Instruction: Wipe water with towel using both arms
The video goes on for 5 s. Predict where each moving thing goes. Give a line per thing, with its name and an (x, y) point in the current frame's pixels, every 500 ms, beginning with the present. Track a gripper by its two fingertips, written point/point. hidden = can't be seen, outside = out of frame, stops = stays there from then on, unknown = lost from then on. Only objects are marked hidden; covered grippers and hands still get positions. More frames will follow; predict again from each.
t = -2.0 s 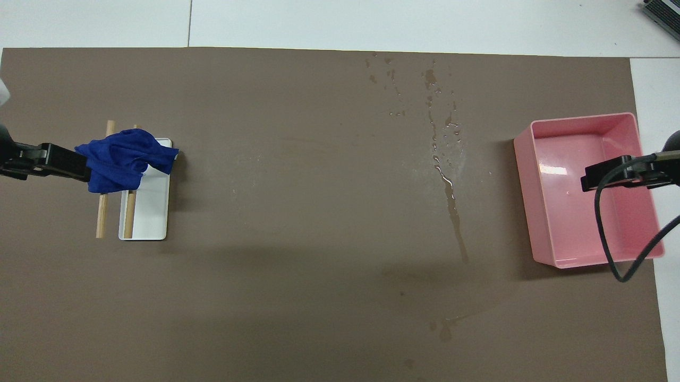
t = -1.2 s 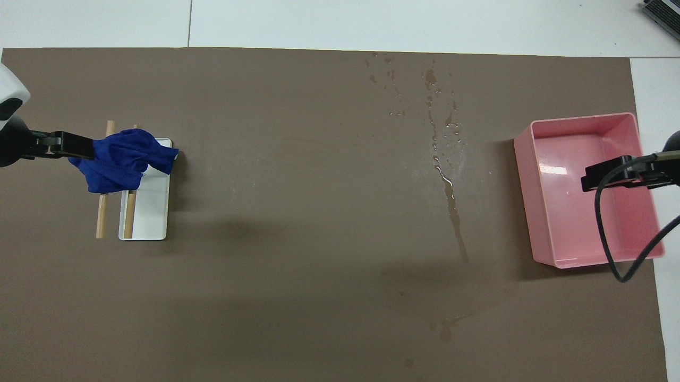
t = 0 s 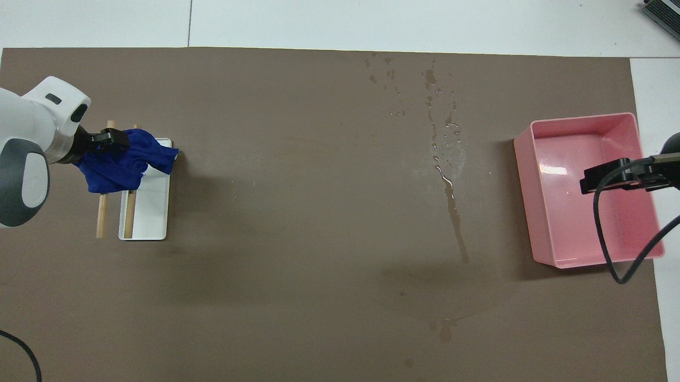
blue towel: (122, 160) (125, 160) (123, 161) (140, 156) (231, 167) (323, 180) (355, 169) (380, 181) (379, 182) (378, 190) (378, 210)
robot's left gripper: (121, 145)/(78, 154) (111, 151)/(95, 154) (103, 151)/(92, 154) (134, 143)/(128, 154) (216, 153)/(212, 167) (310, 168)/(306, 182) (343, 156)/(340, 171) (369, 167)/(365, 183) (367, 168)/(364, 183) (367, 167)/(364, 182) (355, 157)/(336, 210)
robot's right gripper: (646, 185)/(585, 187) (645, 186)/(585, 188) (637, 189)/(578, 191) (606, 198)/(551, 189) (519, 199)/(476, 164) (442, 185)/(425, 128) (399, 187)/(399, 125) (382, 193)/(381, 132) (376, 184)/(374, 148) (376, 175)/(374, 159) (376, 197)/(371, 185)

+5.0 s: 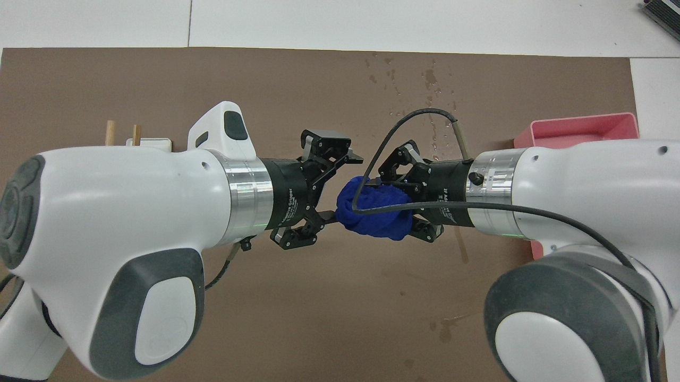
blue towel: (375, 208) (433, 239) (490, 269) (493, 273) (478, 251) (466, 224) (460, 195) (454, 166) (448, 135) (439, 132) (437, 140)
robot's left gripper: (358, 159)/(340, 209) (277, 137)/(242, 181) (158, 161)/(104, 169) (107, 182)/(50, 174) (99, 189)/(41, 183) (98, 193)/(39, 186) stops
robot's right gripper: (375, 195)/(371, 183) (419, 224)/(411, 217) (484, 259)/(473, 258) (491, 267)/(482, 269) (472, 244)/(463, 245) (462, 219)/(454, 220) (458, 178)/(450, 179) (452, 156)/(445, 156) (445, 118)/(437, 119) (433, 126)/(425, 126) (432, 136)/(425, 137)

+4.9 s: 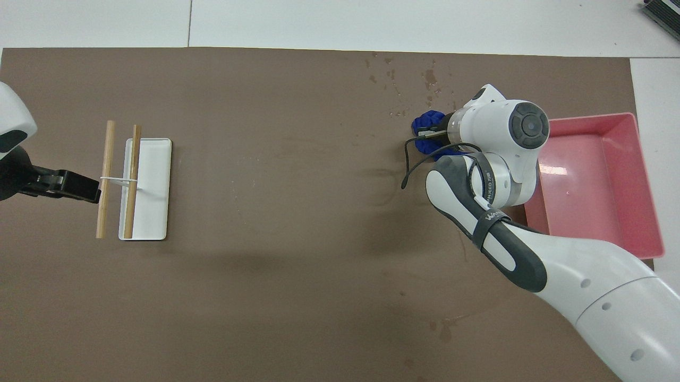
blue towel: (437, 135) (440, 159) (448, 190) (459, 217) (465, 229) (461, 210) (448, 182) (443, 182) (445, 198) (454, 216) (468, 216)
robot's right gripper: (432, 134)/(424, 135) (436, 159)/(429, 160) (444, 197)/(437, 199) (458, 230)/(450, 232) (466, 240)/(458, 242) (460, 213)/(452, 214) (449, 171)/(442, 172) (430, 174)/(423, 175) (444, 198)/(437, 199) (453, 226)/(446, 227) (465, 218)/(457, 219)

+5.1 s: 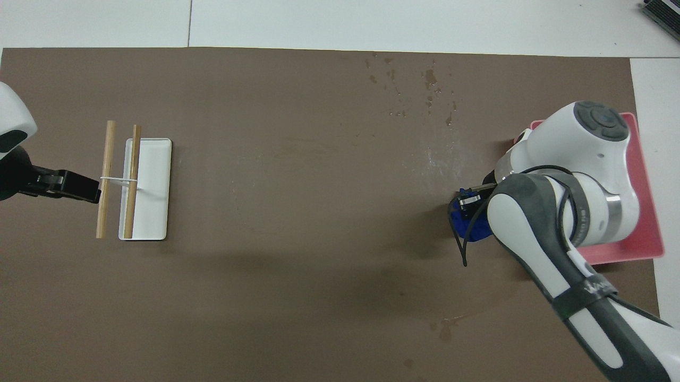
blue towel: (474, 215) (521, 225) (600, 233) (616, 196) (604, 197) (576, 203) stops
robot's right gripper: (474, 213)/(466, 215) (533, 225)/(523, 227) (655, 223)/(643, 227) (638, 186)/(628, 192) (633, 185)/(616, 194) outside/(638, 189) outside/(656, 201) outside/(624, 207) (640, 192)/(583, 201) (634, 170)/(579, 179) (630, 178)/(576, 186)

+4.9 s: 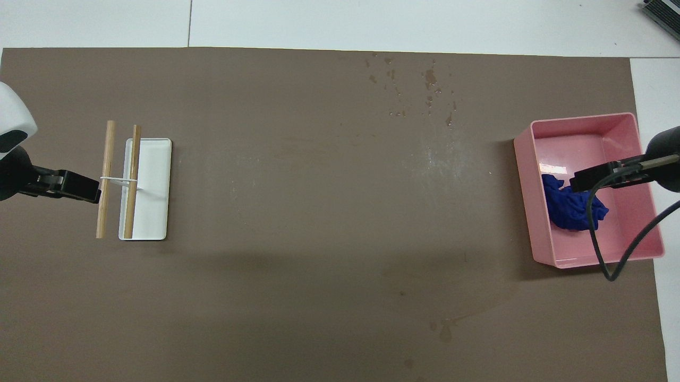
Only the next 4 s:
robot's right gripper: (630, 177)/(575, 185) (634, 179)/(579, 186) (635, 179)/(580, 186) (635, 180)/(580, 187) (644, 181)/(588, 188) (649, 181)/(591, 185) (647, 178)/(589, 182) stops

